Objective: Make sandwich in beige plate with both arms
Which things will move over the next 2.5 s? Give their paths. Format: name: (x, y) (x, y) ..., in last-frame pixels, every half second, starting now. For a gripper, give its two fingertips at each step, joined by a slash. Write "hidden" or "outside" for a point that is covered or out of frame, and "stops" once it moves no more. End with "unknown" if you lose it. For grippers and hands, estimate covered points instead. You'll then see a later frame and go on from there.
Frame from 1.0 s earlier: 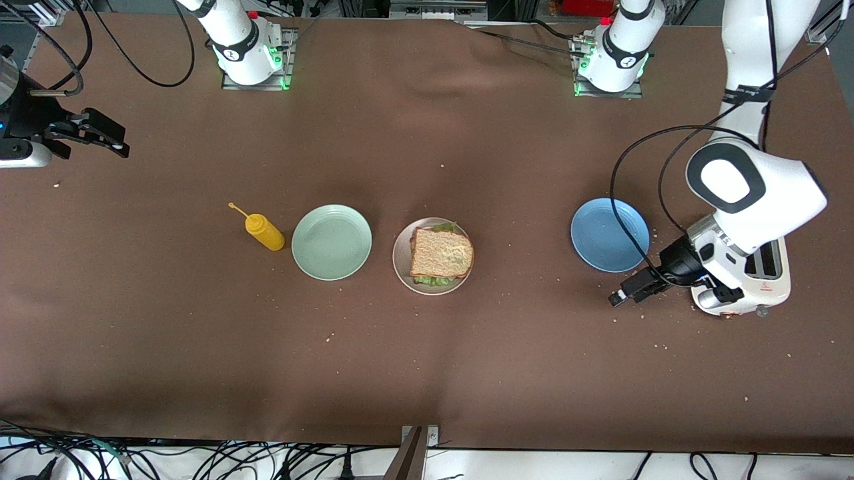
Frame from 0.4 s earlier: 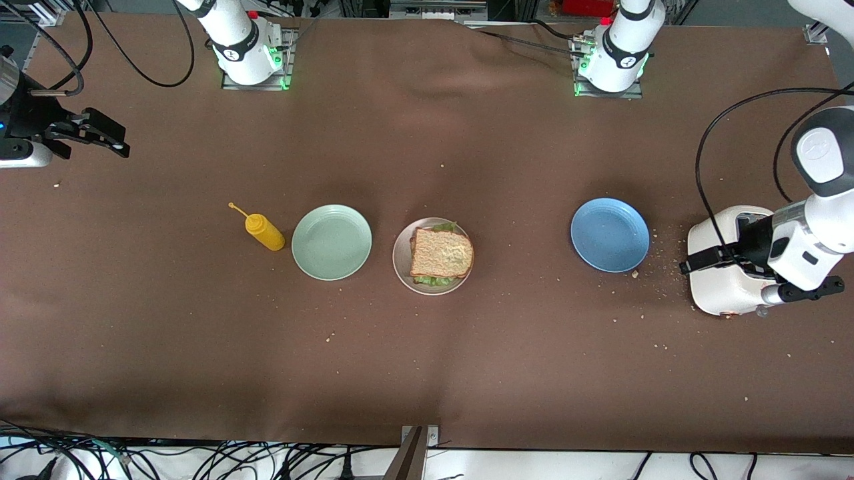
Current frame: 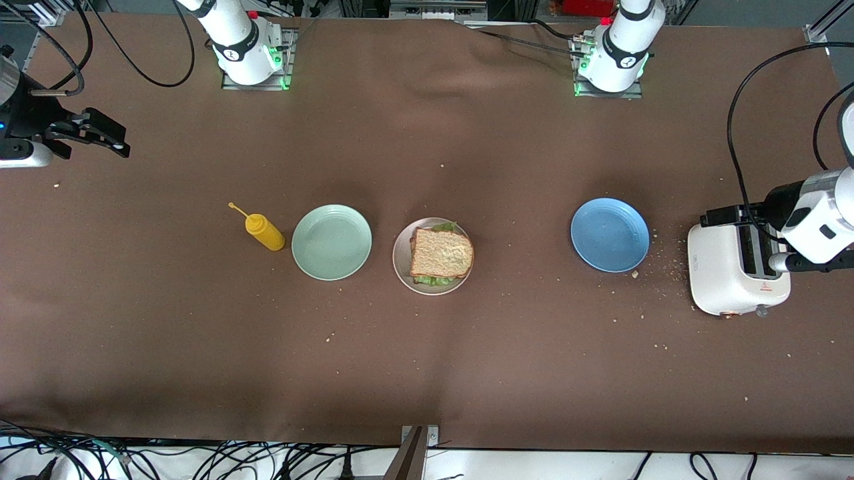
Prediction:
robot's left gripper: (702, 222)/(745, 219) (726, 198)/(770, 196) (715, 188)/(764, 187) (704, 173)/(753, 175) (709, 160)/(760, 165) unknown

